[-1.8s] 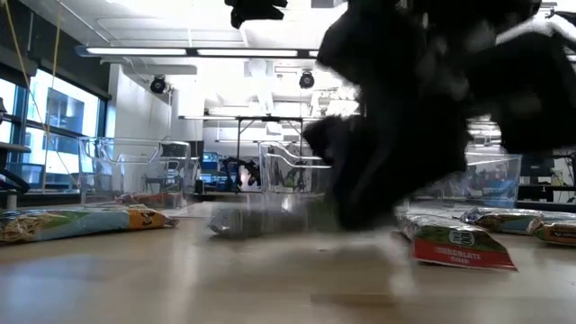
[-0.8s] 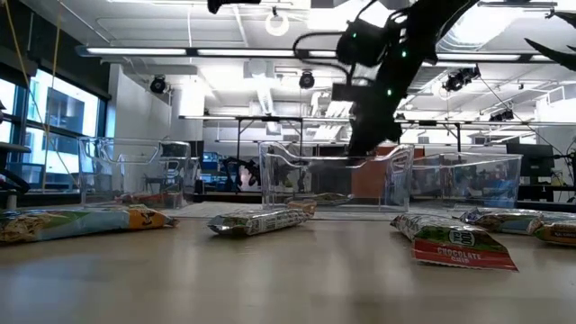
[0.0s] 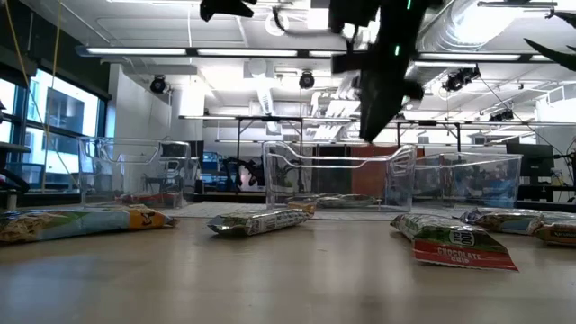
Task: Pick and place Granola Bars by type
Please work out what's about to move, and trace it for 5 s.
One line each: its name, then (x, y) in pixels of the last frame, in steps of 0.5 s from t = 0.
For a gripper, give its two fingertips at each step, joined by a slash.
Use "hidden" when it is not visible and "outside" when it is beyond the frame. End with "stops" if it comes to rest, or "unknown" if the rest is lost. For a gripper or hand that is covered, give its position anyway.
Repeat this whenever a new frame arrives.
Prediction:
dark blue granola bar with yellow lettering: (511, 221) (511, 221) (511, 221) (522, 217) (533, 217) (388, 150) (329, 149) (334, 190) (329, 196) stops
light blue and orange granola bar: (520, 218) (520, 218) (520, 218) (520, 218) (520, 218) (520, 218) (520, 218) (520, 218) (520, 218) (519, 213) (513, 200)
robot's left gripper: (253, 15)/(256, 4) (249, 18)/(250, 5) (247, 20)/(248, 7) (247, 20)/(248, 8) (247, 20)/(248, 8) (251, 15)/(252, 3) (243, 23)/(244, 11) (242, 25)/(242, 12) (232, 33)/(234, 21) stops
robot's right gripper: (368, 143)/(363, 138) (468, 121)/(464, 129) (522, 208)/(518, 209) (550, 220)/(541, 216) (549, 218)/(548, 218) (340, 101)/(340, 101) (321, 149)/(321, 149) (342, 170)/(344, 166) (392, 121)/(391, 122) (514, 175)/(511, 170) (545, 237)/(539, 229)

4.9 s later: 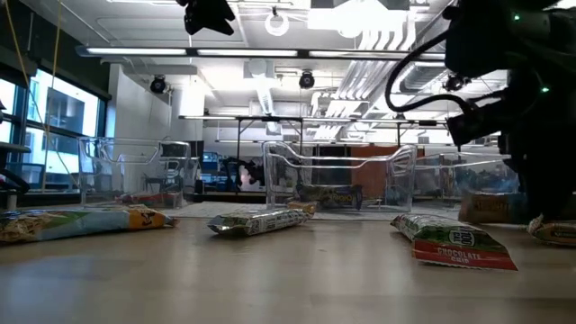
light blue and orange granola bar: (518, 209) (490, 165) (457, 114) (440, 133) (438, 176) (438, 198) stops
robot's left gripper: (232, 33)/(234, 21) (235, 31)/(236, 19) (235, 31)/(236, 19) (233, 32)/(235, 20) (233, 32)/(235, 20) (232, 33)/(234, 20) (157, 62)/(156, 39) outside outside outside outside
robot's right gripper: (544, 232)/(538, 224) (526, 220)/(524, 219) (443, 92)/(443, 89) (422, 125)/(424, 125) (451, 182)/(454, 180) (437, 166)/(442, 162) (370, 104)/(375, 102) (335, 75)/(339, 75) (334, 74)/(339, 75) (334, 74)/(338, 75) (307, 56)/(308, 61)

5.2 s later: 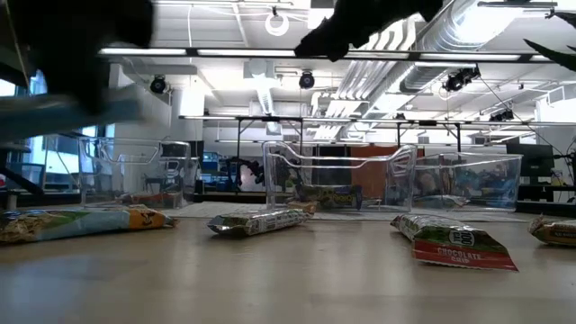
light blue and orange granola bar: (59, 115) (231, 34) (259, 53) (277, 59) (281, 53) (286, 73) (322, 112) (393, 109) (444, 140) (447, 180) (438, 193)
robot's left gripper: (100, 121)/(100, 116) (251, 28)/(249, 21) (285, 60)/(283, 56) (294, 50)/(292, 45) (300, 46)/(299, 42) (300, 61)/(298, 52) (286, 96)/(289, 87) (285, 97)/(288, 89) (275, 108)/(277, 100) (270, 114)/(271, 107) (248, 124)/(246, 109)
robot's right gripper: (301, 44)/(295, 50) (298, 35)/(293, 41) (293, 31)/(290, 39) (296, 24)/(291, 34) (295, 26)/(293, 29) (294, 43)/(294, 45) (321, 111)/(322, 111) (389, 65)/(390, 65) (440, 125)/(441, 124) (443, 157)/(450, 150) (385, 102)/(390, 101)

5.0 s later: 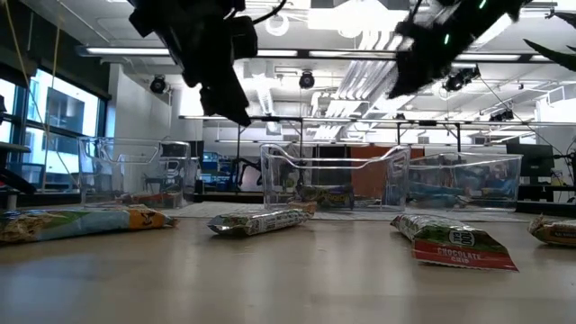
light blue and orange granola bar: (81, 223) (81, 223) (83, 224) (88, 223) (123, 205) (236, 152) (283, 127) (291, 121) (295, 123) (299, 125) (333, 126)
robot's left gripper: (248, 124)/(246, 109) (161, 160)/(163, 142) (101, 219)/(101, 218) (112, 225)/(106, 224) (132, 216)/(131, 216) (255, 150)/(255, 150) (292, 116)/(292, 116) (299, 104)/(299, 104) (303, 101)/(303, 101) (302, 102)/(303, 102) (298, 107)/(307, 103)
robot's right gripper: (385, 102)/(390, 101) (353, 47)/(351, 53) (309, 39)/(304, 49) (300, 32)/(295, 44) (292, 42)/(288, 54) (290, 83)/(295, 95) (298, 100)/(306, 110) (292, 88)/(300, 99) (291, 83)/(295, 89) (292, 87)/(295, 90) (312, 118)/(313, 118)

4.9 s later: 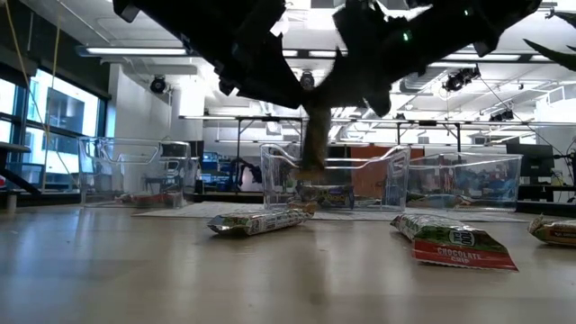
light blue and orange granola bar: (316, 136) (400, 84) (454, 121) (455, 163) (453, 187) (453, 203) stops
granola bar with nutrition label: (261, 221) (261, 221) (261, 221) (261, 221) (261, 221) (261, 221) (261, 221) (261, 221) (213, 227) (186, 230) (180, 230)
robot's left gripper: (299, 106)/(308, 102) (291, 117)/(301, 113) (291, 117)/(301, 113) (291, 117)/(301, 113) (292, 121)/(300, 115) (270, 180)/(281, 172) (252, 186)/(258, 178) (215, 151)/(217, 144) (204, 156)/(205, 151) (192, 159)/(190, 149) (162, 169)/(156, 162)
robot's right gripper: (302, 105)/(303, 106) (378, 50)/(380, 50) (456, 107)/(458, 106) (438, 141)/(444, 142) (395, 107)/(403, 110) (380, 44)/(376, 52) (330, 108)/(330, 115) (283, 190)/(294, 191) (285, 194)/(285, 190) (235, 121)/(227, 125) (212, 177)/(200, 176)

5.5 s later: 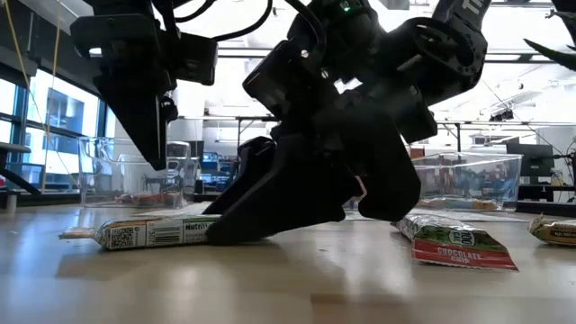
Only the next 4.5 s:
granola bar with nutrition label: (178, 230) (272, 159) (374, 91) (463, 87) (475, 150) (467, 169) (459, 187) (456, 194) stops
robot's left gripper: (161, 169)/(155, 162) (160, 169)/(154, 163) (157, 170)/(151, 164) (166, 168)/(161, 163) (172, 167)/(168, 163) (173, 167)/(167, 164) (184, 164)/(180, 159) (218, 148)/(219, 140) (225, 151)/(229, 144) (221, 152)/(224, 143)
robot's right gripper: (219, 254)/(205, 241) (225, 227)/(221, 226) (371, 92)/(370, 89) (458, 103)/(463, 102) (463, 154)/(471, 151) (399, 107)/(408, 110) (458, 3)/(450, 34) outside outside outside

